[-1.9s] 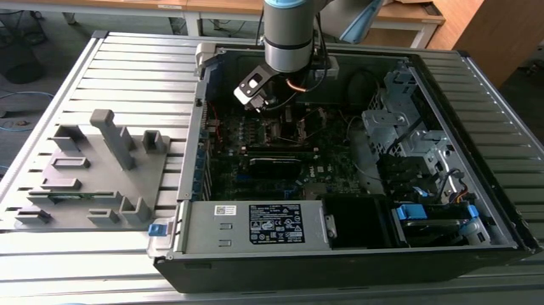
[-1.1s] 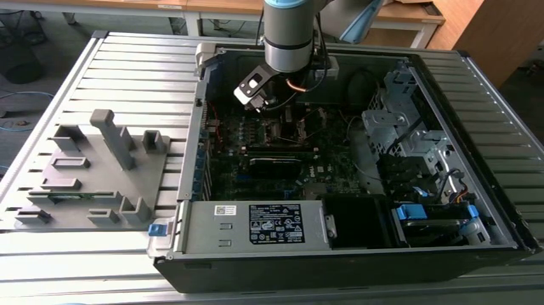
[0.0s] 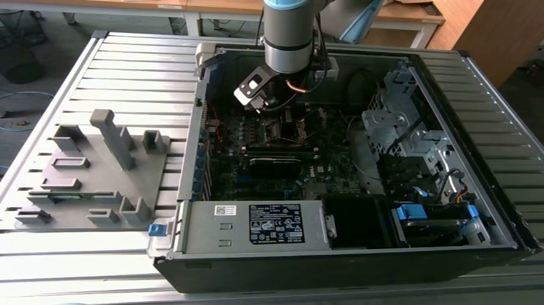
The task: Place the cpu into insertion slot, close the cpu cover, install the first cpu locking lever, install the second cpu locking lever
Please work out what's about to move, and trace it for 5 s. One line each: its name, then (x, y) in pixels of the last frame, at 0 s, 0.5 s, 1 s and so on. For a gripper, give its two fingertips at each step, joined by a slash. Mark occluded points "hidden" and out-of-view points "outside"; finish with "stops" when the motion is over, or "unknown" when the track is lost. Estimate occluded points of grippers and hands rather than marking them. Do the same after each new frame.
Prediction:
gripper: (289, 142)/(286, 127) (289, 142)/(286, 125) (289, 142)/(286, 125) (289, 141)/(286, 124) (289, 139)/(287, 122) (289, 138)/(287, 121) (289, 138)/(287, 121) (289, 137)/(287, 122) (289, 134)/(287, 126) stops

